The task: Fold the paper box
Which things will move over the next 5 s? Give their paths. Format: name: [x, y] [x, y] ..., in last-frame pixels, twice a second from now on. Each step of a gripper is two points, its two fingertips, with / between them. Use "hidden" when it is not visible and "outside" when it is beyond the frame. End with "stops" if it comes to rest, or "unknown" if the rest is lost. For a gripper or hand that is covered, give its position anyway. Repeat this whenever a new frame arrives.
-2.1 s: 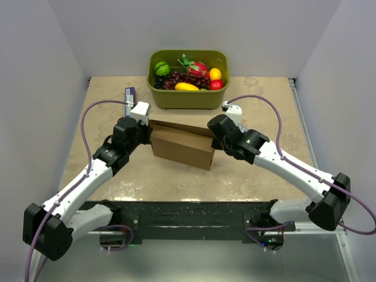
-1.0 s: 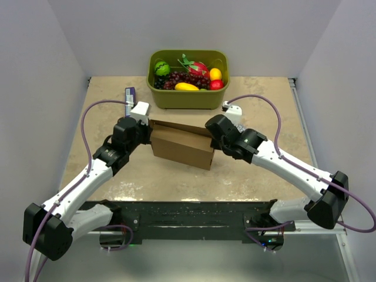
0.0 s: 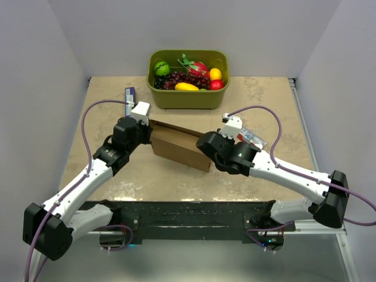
robot's left gripper: [152, 129]/[152, 129] [152, 128]/[152, 128] [153, 130]/[155, 131] [148, 134]/[159, 139] [151, 123]/[164, 128] [141, 124]/[153, 128] [147, 132]/[152, 134] [148, 131]/[148, 131] [150, 131]/[150, 131] [150, 133]/[150, 133] [146, 134]/[155, 136]

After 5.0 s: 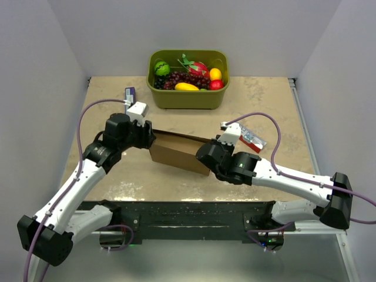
brown cardboard box: [180, 152] [179, 152] [179, 152] [180, 151] [180, 151] [181, 151] [184, 153] [187, 153] stops
robot's left gripper: [146, 133]/[155, 136] [146, 120]/[158, 124] [148, 126]/[157, 127] [149, 128]/[155, 128] [150, 127]/[155, 128] [151, 126]/[155, 127] [153, 127]/[157, 128] stops
robot's right gripper: [214, 148]/[215, 148] [214, 148]/[215, 148] [214, 148]/[214, 148] [214, 148]/[215, 148] [214, 149]/[215, 150] [210, 150]/[216, 151] [210, 152]/[220, 153] [221, 154]/[235, 155] [222, 150]/[234, 152] [221, 148]/[232, 149] [224, 148]/[225, 148]

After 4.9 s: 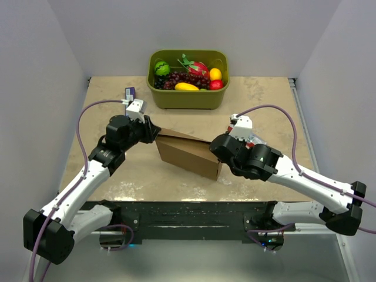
brown cardboard box: [189, 153] [188, 153] [188, 153] [187, 153] [188, 154] [186, 155] [185, 156] [183, 157] [182, 158] [180, 157] [178, 156]
robot's left gripper: [156, 127]/[159, 128] [157, 127]/[161, 128] [158, 127]/[161, 128] [156, 126]/[159, 127] [155, 128]/[158, 129] [154, 128]/[157, 129] [154, 128]/[157, 129] [152, 129]/[156, 130] [149, 132]/[156, 132] [151, 133]/[155, 132] [148, 132]/[152, 132]
robot's right gripper: [223, 147]/[225, 148] [225, 151]/[225, 151] [224, 151]/[225, 151] [214, 158]/[235, 158] [213, 133]/[233, 136] [210, 143]/[220, 144] [207, 151]/[214, 153] [206, 153]/[213, 154] [202, 155]/[213, 158] [200, 156]/[213, 159] [196, 154]/[214, 160]

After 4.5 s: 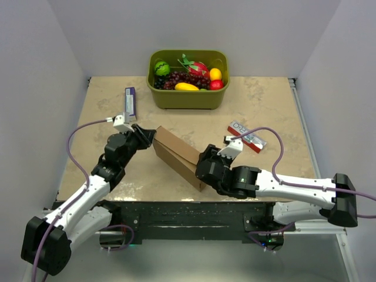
brown cardboard box: [180, 157] [178, 156] [176, 155] [172, 157] [168, 160] [166, 163] [165, 162] [163, 162] [164, 163] [163, 165] [162, 168]
robot's left gripper: [151, 133]/[155, 132] [148, 132]/[152, 132] [147, 132]/[151, 131] [143, 132]/[152, 130] [137, 133]/[154, 132] [130, 135]/[150, 133] [125, 135]/[136, 132] [133, 136]/[136, 135] [138, 136]/[140, 135] [143, 138]/[144, 137] [146, 135]/[148, 134]
robot's right gripper: [200, 156]/[214, 159] [196, 154]/[214, 160] [194, 153]/[214, 159] [185, 155]/[208, 153] [178, 155]/[200, 148] [169, 159]/[189, 150] [167, 160]/[186, 151] [168, 160]/[187, 151] [170, 160]/[189, 151] [171, 163]/[189, 153] [158, 167]/[174, 158]

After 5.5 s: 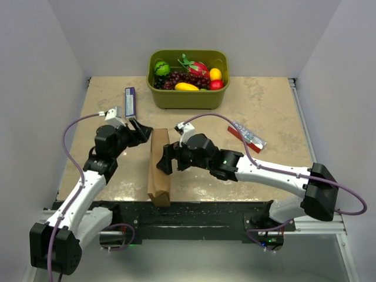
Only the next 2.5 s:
robot's left gripper: [138, 131]/[151, 128] [145, 145]/[156, 144] [153, 140]/[156, 140] [136, 153]/[140, 151] [116, 126]/[133, 123] [107, 114]/[128, 114]
robot's right gripper: [158, 164]/[175, 156] [173, 149]/[191, 143] [177, 151]/[195, 146] [177, 151]/[195, 145] [197, 134]/[216, 131] [230, 112]/[251, 113]

